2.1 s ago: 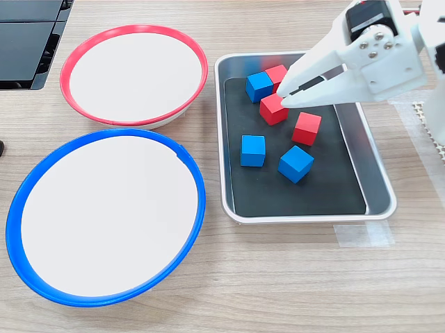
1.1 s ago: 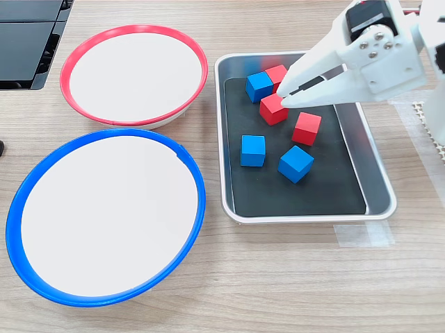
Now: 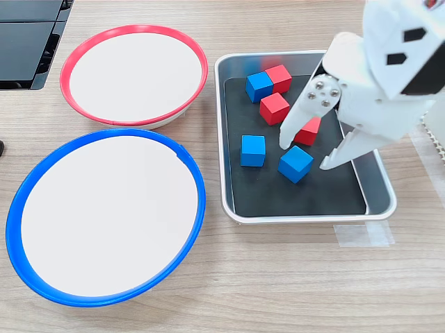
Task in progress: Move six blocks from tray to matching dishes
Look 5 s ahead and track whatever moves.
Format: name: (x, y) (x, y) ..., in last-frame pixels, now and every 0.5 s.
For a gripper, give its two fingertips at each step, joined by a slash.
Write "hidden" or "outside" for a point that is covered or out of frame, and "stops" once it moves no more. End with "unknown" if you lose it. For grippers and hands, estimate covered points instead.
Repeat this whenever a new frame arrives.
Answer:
blue block: (296, 164) (298, 160) (150, 168) (91, 209) (95, 209) stops
blue block: (253, 151) (253, 151) (253, 151) (253, 151) (253, 151) (258, 152) (211, 177) (128, 218) (95, 234) stops
red block: (307, 128) (307, 128) (307, 128) (307, 128) (307, 128) (307, 128) (307, 128) (307, 128) (307, 128) (297, 124) (254, 112)
gripper: (310, 168)/(289, 157) (301, 168)/(298, 166) (131, 217)/(115, 211) (259, 144)/(252, 143) (286, 148)/(256, 147) (267, 155)/(261, 155) (145, 207)/(140, 206) (251, 138)/(249, 138) (340, 115)/(311, 119) (319, 129)/(296, 128) (233, 92)/(232, 92)

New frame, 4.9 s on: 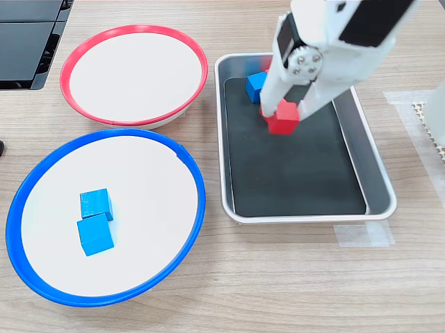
blue block: (259, 87) (259, 87) (259, 87) (259, 87) (259, 87) (259, 87) (259, 87) (259, 87) (259, 87) (251, 103) (126, 189)
red block: (284, 118) (133, 88) (135, 76) (135, 76) (135, 76) (135, 76) (137, 74) (137, 74) (137, 74) (137, 74) hidden
red block: (274, 109) (274, 109) (274, 109) (276, 109) (252, 92) (191, 73) (139, 88) (118, 94) (118, 94) (118, 94) hidden
gripper: (277, 117)/(275, 117) (147, 80)/(120, 67) (279, 82)/(273, 84) (283, 104)/(268, 110) (267, 106)/(266, 106) (167, 59)/(166, 58) (197, 57)/(180, 50) (276, 87)/(246, 72) (283, 107)/(259, 95) (260, 110)/(259, 109) (138, 173)/(103, 164)

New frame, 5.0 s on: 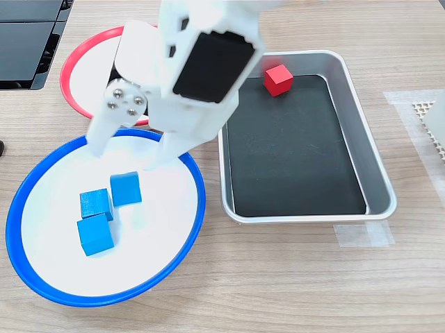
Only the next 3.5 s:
blue block: (126, 189) (125, 219) stops
red block: (278, 80) (278, 80) (278, 80) (268, 82) (169, 68) (146, 83) (145, 87) (145, 87)
gripper: (138, 173)/(103, 164) (307, 78)/(301, 80) (295, 70)/(274, 78) (281, 80)/(279, 81) (160, 64)/(157, 64) (164, 68)/(160, 67) (256, 94)/(256, 94) (269, 104)/(269, 104)

